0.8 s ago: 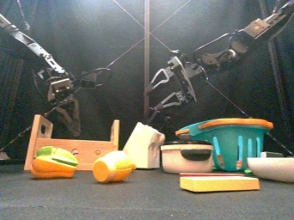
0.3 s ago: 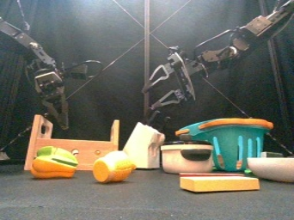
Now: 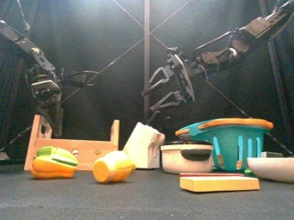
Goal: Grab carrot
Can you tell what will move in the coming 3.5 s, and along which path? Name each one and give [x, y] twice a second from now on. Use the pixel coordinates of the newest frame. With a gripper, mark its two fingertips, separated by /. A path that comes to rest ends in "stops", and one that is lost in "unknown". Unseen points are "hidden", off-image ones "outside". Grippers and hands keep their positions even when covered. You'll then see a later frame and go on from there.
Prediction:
wooden toolbox: [73, 150] [69, 150] [61, 149] [61, 149] [61, 149] [61, 149] [59, 149] [55, 149]
robot's left gripper: [62, 132]/[59, 129] [58, 145]/[54, 142] [49, 146]/[42, 142] [49, 158]/[41, 153] [53, 160]/[48, 158] [60, 136]/[56, 134] [52, 136]/[46, 133] [47, 148]/[36, 146]
robot's right gripper: [147, 88]/[156, 103] [147, 95]/[155, 109] [146, 101]/[155, 114] [146, 104]/[155, 117] [146, 106]/[155, 119] [146, 107]/[156, 120] [145, 105]/[154, 118] [144, 109]/[154, 121]

